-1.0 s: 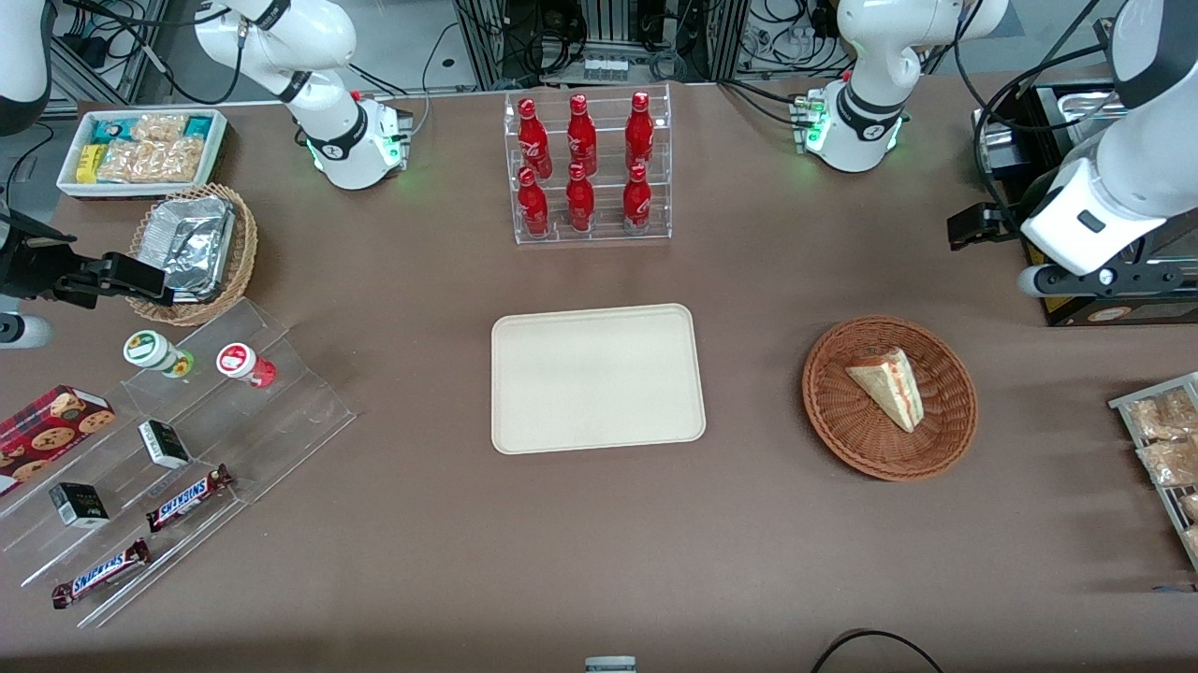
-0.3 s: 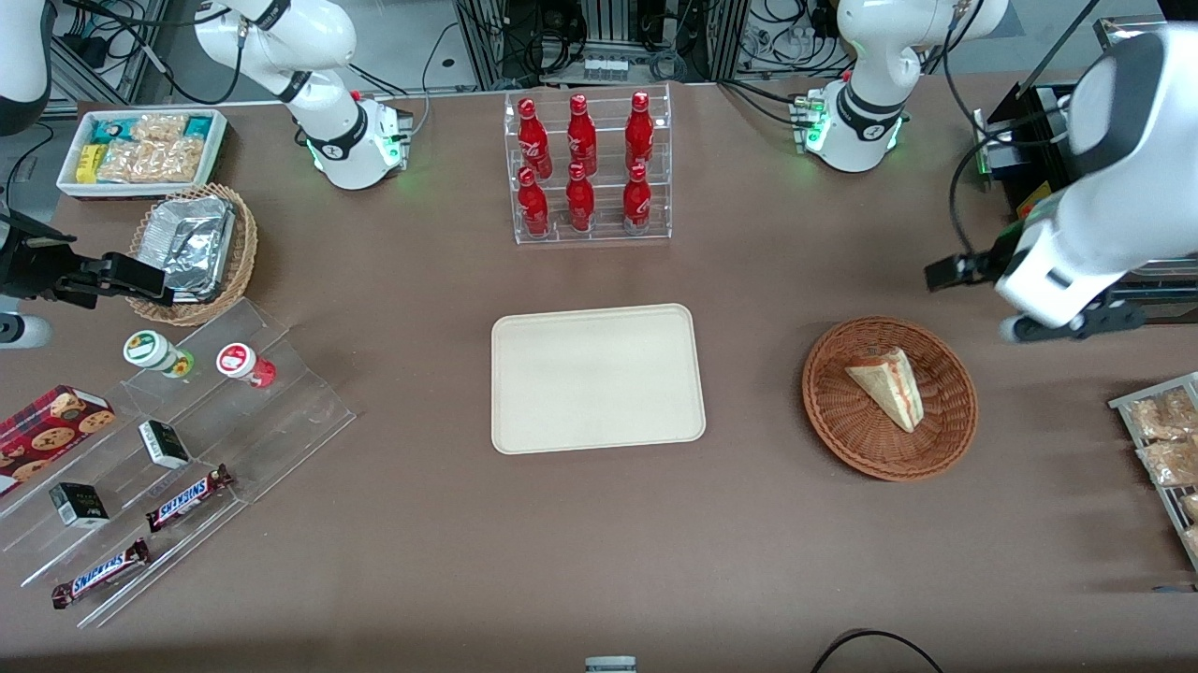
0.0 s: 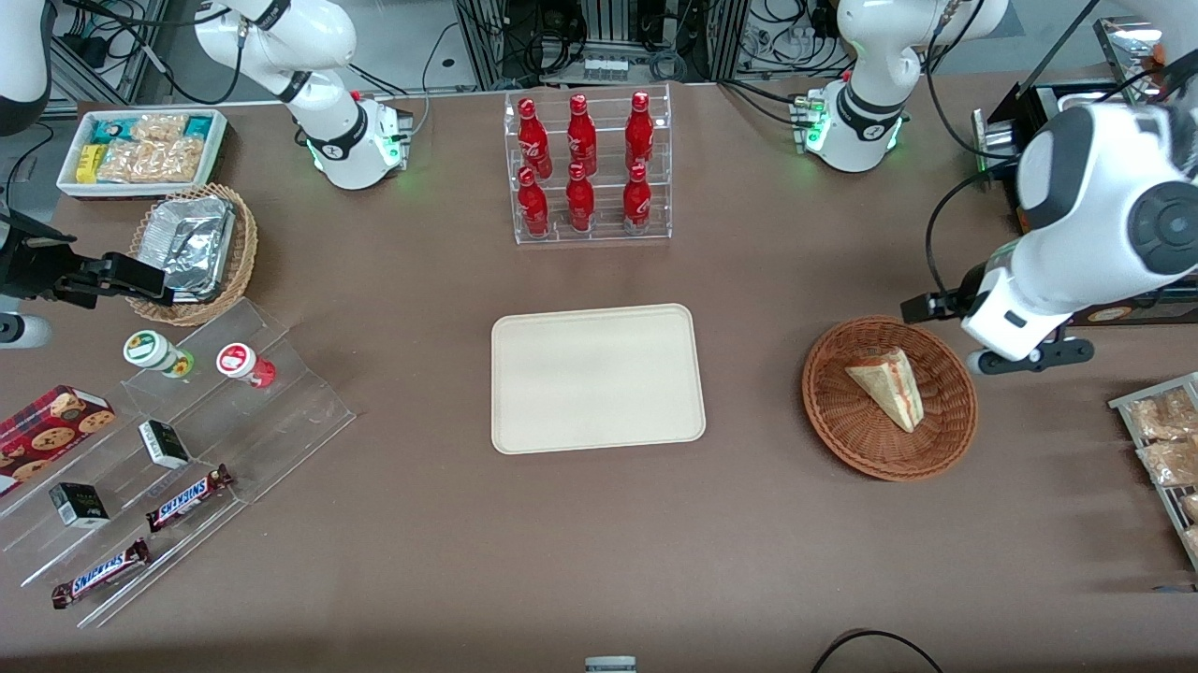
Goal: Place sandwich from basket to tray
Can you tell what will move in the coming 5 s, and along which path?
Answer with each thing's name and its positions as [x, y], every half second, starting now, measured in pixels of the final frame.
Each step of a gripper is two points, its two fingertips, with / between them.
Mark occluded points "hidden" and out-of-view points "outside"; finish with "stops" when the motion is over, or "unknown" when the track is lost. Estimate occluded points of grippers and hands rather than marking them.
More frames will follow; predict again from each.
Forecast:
triangular sandwich: [889, 385] [889, 385] [889, 385] [889, 385] [889, 385] [891, 385] [893, 383] [839, 381] [743, 378] [654, 378] [618, 382]
gripper: [910, 319]/[972, 309] [898, 350]/[952, 335] [885, 381]/[924, 350] [875, 381]/[912, 349] [870, 381]/[906, 349] [876, 377]/[897, 360] [896, 365]/[905, 358] [837, 358]/[844, 354] [731, 342]/[740, 340] [650, 341]/[658, 340] [614, 352]/[622, 351]

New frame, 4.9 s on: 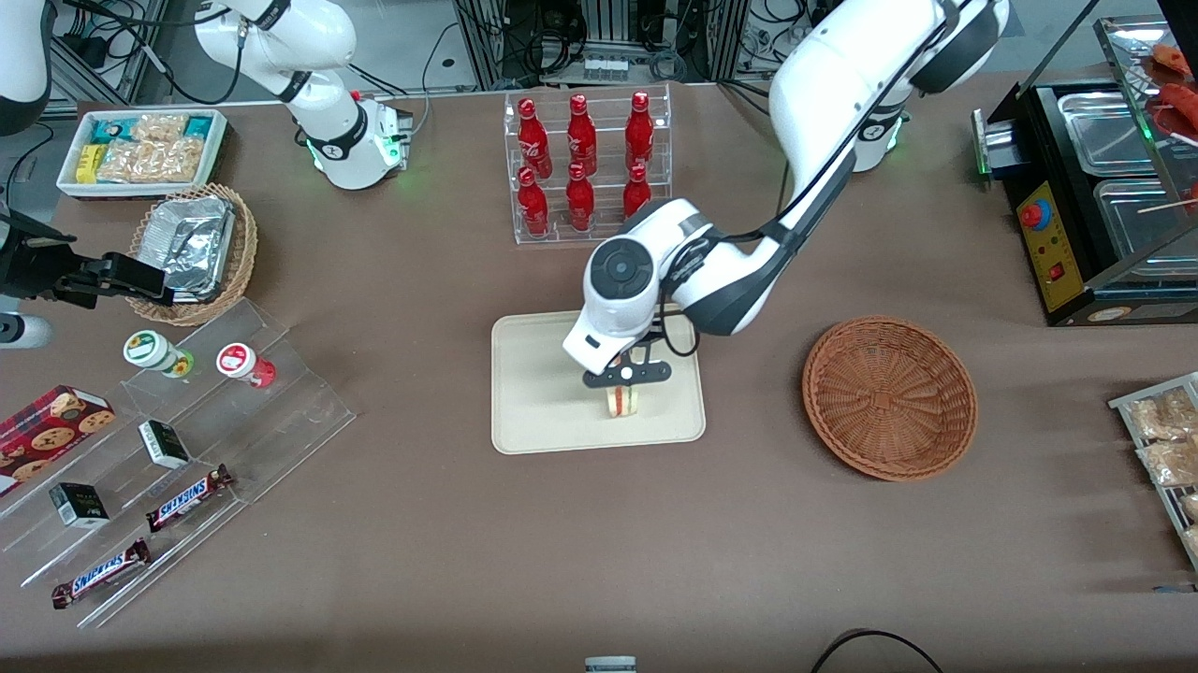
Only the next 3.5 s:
gripper: [616, 349]/[625, 348] [602, 358]/[610, 357] [600, 364]/[608, 363] [592, 365]/[609, 362] [574, 369]/[625, 361] [603, 372]/[661, 366] [703, 384]/[765, 384] [797, 366]/[863, 370]

